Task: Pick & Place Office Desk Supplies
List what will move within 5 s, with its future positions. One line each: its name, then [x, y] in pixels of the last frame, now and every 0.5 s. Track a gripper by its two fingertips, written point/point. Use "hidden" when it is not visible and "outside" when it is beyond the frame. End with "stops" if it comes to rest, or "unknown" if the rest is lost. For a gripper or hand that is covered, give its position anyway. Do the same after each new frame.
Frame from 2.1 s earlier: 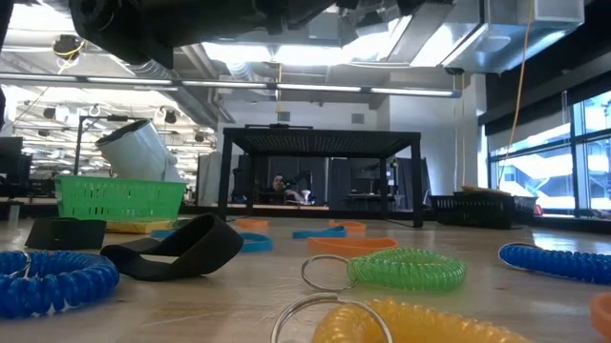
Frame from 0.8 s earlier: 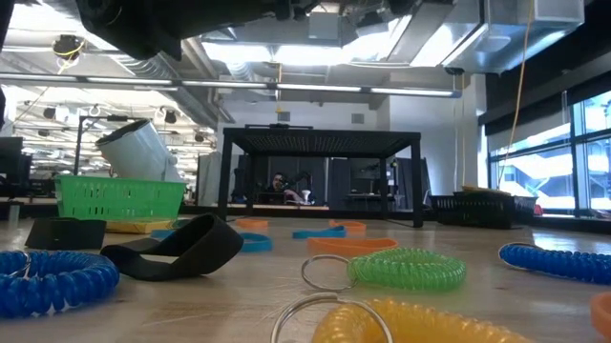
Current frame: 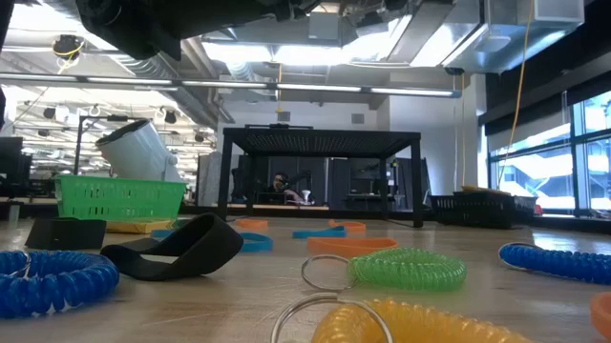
robot's left gripper: outside outside outside [357, 31]/[367, 21] [357, 50]/[366, 35] [358, 48]/[367, 33] [369, 58]/[374, 42] [323, 136]/[327, 128] [178, 184]/[159, 177] [172, 225]/[150, 225] [163, 244]/[139, 246]
robot's right gripper: outside outside [398, 10]/[398, 11] [588, 93]/[588, 94] outside outside outside outside outside outside outside

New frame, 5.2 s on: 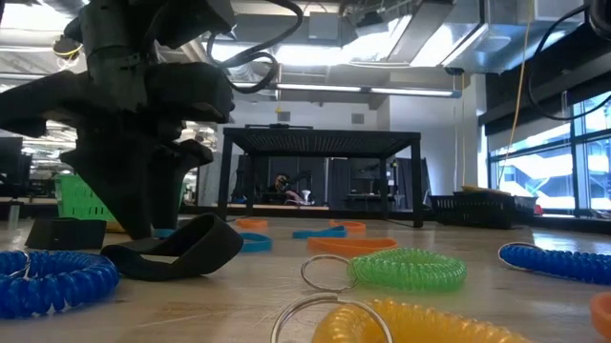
blue silicone wristband: [180, 235] [186, 233] [279, 113] hidden hidden hidden hidden hidden hidden hidden hidden
robot's left gripper: [169, 243]/[147, 247] [168, 241]/[167, 241] [299, 76]/[299, 75] outside outside outside outside outside outside outside outside
robot's right gripper: outside outside [562, 69]/[539, 87] outside outside outside outside outside outside outside [556, 46]/[556, 47]

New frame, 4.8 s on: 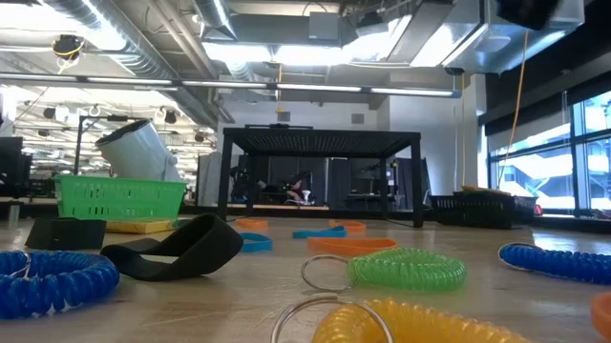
robot's left gripper: outside outside outside outside outside outside outside outside [255, 135]/[252, 125] [237, 238]/[236, 242] [239, 246]/[237, 249]
robot's right gripper: outside/[502, 0] outside outside outside outside outside outside [551, 54]/[522, 83] [511, 86]/[491, 105] [565, 78]/[530, 107] [561, 73]/[527, 103]

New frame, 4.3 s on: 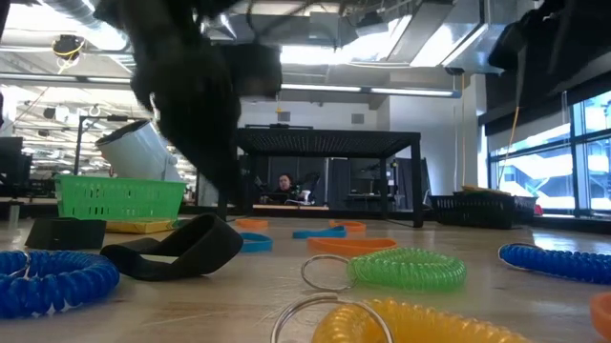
blue silicone wristband: [241, 242] [240, 240] [240, 238] [253, 162] [269, 71] hidden hidden hidden hidden [254, 1] hidden
robot's left gripper: [244, 210]/[243, 211] [239, 243]/[237, 249] [239, 246]/[238, 246] [265, 166]/[265, 166] outside outside outside outside outside outside outside
robot's right gripper: [559, 79]/[526, 107] [563, 76]/[529, 105] [558, 68]/[524, 101] [557, 68]/[524, 100] [556, 65]/[523, 99] [556, 65]/[522, 98] [555, 62]/[521, 96] [552, 56]/[518, 93] [582, 30]/[551, 84] [481, 42]/[464, 77] [357, 10]/[365, 35]

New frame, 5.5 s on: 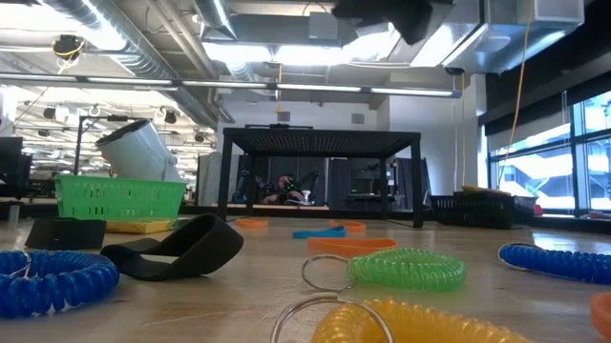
blue silicone wristband: hidden hidden [308, 8] [327, 11] [487, 82] hidden hidden hidden hidden hidden hidden
yellow crayon box: [136, 226] [136, 226] [136, 226] [136, 226] [136, 226] [136, 226] [136, 226] [136, 226] [138, 224] [140, 223] [165, 208]
robot's left gripper: outside outside outside outside [260, 54]/[263, 45] [200, 93]/[199, 89] [96, 159]/[86, 159] [96, 208]/[80, 216] [103, 220]/[87, 229] [105, 234]/[102, 236] [127, 215]/[127, 216]
robot's right gripper: outside/[333, 14] outside/[320, 13] outside/[317, 16] outside [480, 78]/[480, 79] outside outside outside outside outside outside

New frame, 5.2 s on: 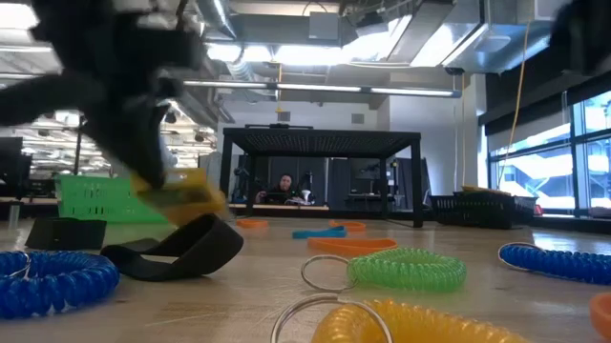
yellow crayon box: [181, 198] [282, 120] [342, 52] [363, 25] [356, 26] [350, 26] [347, 24] [391, 70] [502, 127] [491, 155] [481, 169]
robot's left gripper: [163, 186]/[162, 186] [253, 73]/[253, 73] outside outside outside outside outside outside [321, 21]/[325, 15] [314, 46]/[319, 42] [247, 92]/[252, 87]
robot's right gripper: [603, 47]/[584, 73] [471, 20]/[446, 44] [385, 33]/[376, 46] outside/[398, 35] outside/[372, 8] outside/[378, 0] outside [412, 49]/[411, 51] [503, 107]/[503, 107] [498, 137]/[499, 136] [479, 156]/[481, 153]

